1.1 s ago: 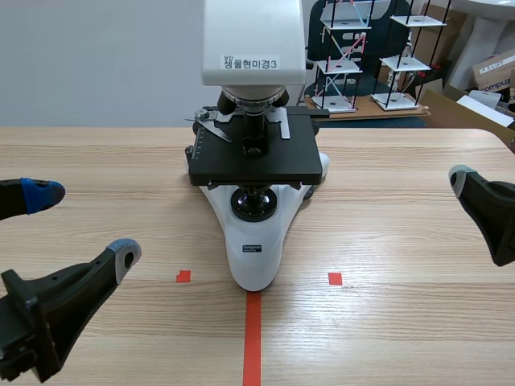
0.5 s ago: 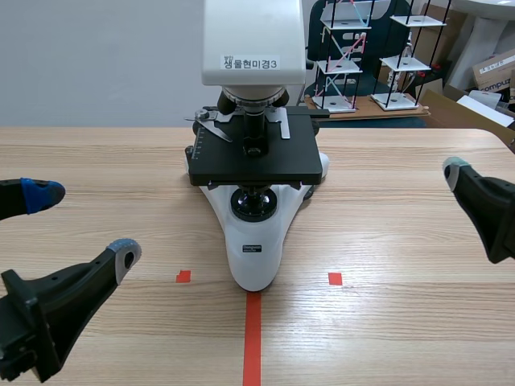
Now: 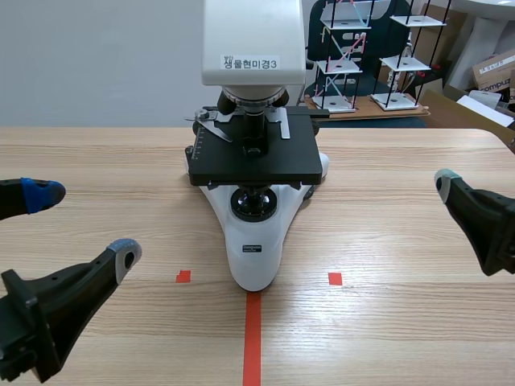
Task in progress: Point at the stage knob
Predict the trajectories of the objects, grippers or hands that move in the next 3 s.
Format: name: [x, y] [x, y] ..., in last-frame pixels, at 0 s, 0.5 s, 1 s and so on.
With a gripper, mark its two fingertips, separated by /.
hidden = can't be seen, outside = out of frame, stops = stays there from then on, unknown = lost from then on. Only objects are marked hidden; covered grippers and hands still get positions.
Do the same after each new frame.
robot's right gripper: [446, 181]/outside [449, 180]/[449, 180] [398, 184]/[398, 184] [358, 148]/[358, 148] [356, 155]/[356, 155] stops

